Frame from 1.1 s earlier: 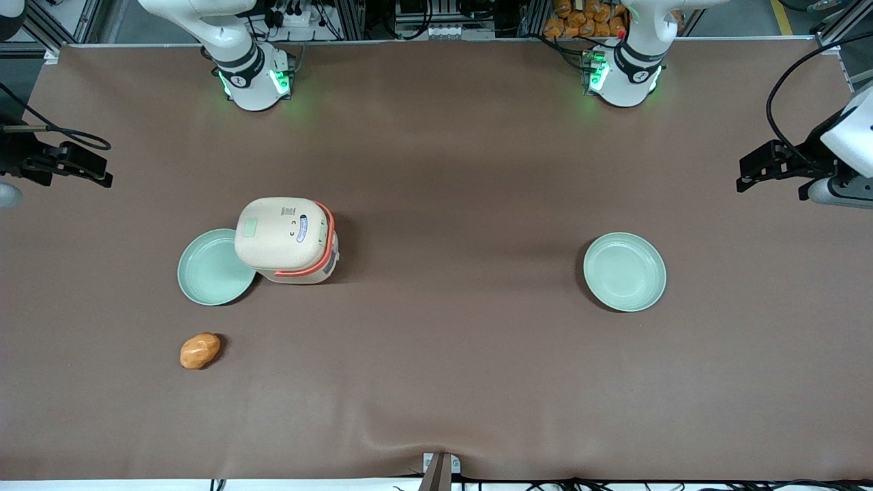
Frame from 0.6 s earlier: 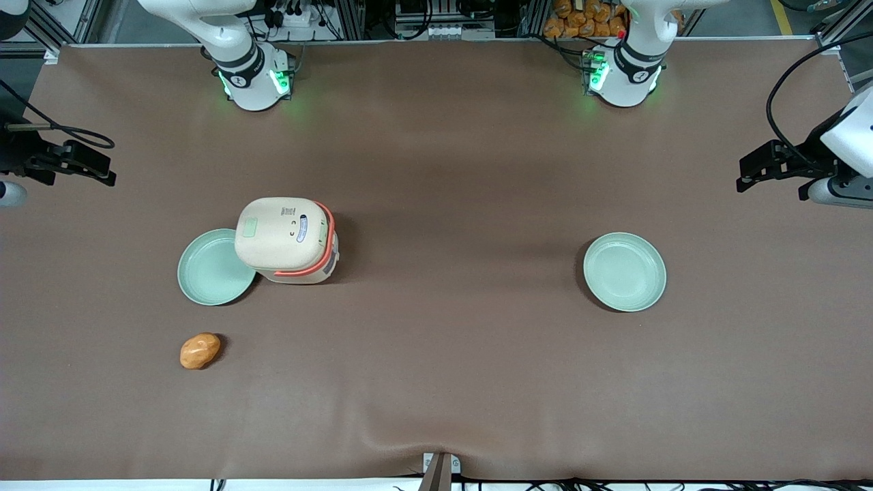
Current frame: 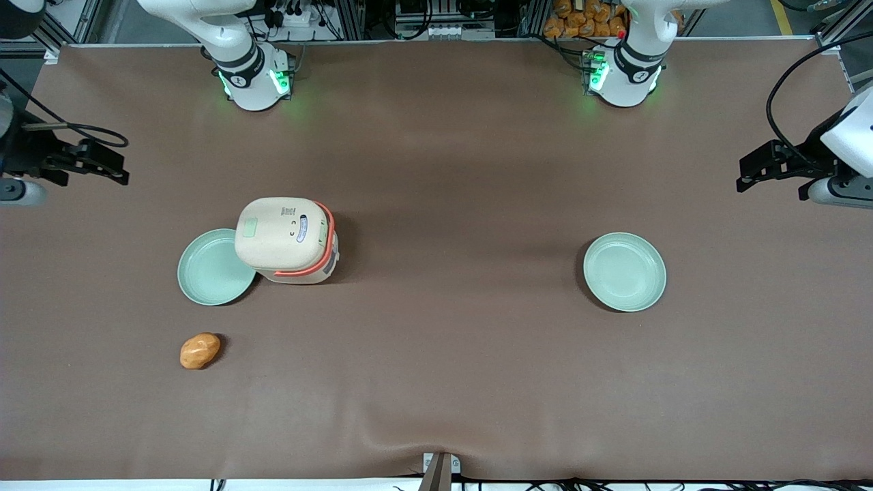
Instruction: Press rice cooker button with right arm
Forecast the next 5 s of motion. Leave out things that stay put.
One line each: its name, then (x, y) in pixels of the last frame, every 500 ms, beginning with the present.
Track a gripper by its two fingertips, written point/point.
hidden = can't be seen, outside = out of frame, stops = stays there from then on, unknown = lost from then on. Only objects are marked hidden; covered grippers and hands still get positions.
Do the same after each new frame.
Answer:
left gripper: (127, 183)/(128, 175) (170, 206)/(171, 198) (208, 218)/(208, 210) (236, 216)/(236, 210) (249, 222)/(249, 217) (258, 228)/(258, 222) (261, 231)/(261, 225) (262, 232)/(262, 227) (259, 232)/(259, 227) (251, 228)/(251, 222) (233, 224)/(233, 216)

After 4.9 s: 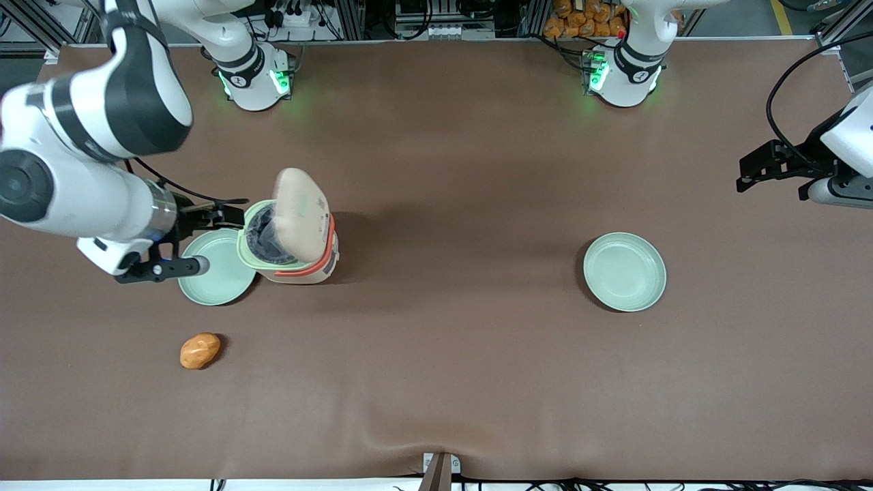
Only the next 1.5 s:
left gripper: (243, 225)/(243, 217) (203, 222)/(203, 214) (146, 199)/(149, 189) (98, 176)/(101, 166)

